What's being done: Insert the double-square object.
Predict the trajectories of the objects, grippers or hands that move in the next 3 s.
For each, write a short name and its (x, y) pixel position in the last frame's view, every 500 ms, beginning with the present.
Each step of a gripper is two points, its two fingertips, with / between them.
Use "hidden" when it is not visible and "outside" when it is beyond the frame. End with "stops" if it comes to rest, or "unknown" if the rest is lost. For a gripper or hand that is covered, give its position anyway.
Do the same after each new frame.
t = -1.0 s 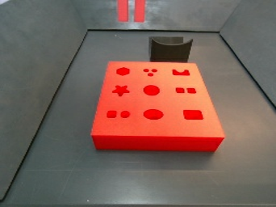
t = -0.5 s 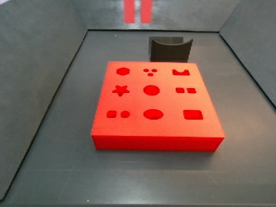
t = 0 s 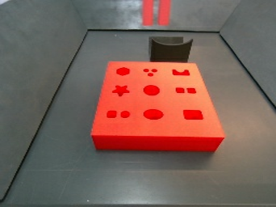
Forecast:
red double-square peg: (157, 0) (173, 14) (187, 32) (200, 50) (199, 61) (195, 69) (191, 77)
gripper: outside outside (200, 22)/(177, 22) (211, 44)/(190, 45) (208, 60)/(188, 60) (204, 63)/(184, 63) (200, 70)/(181, 70)

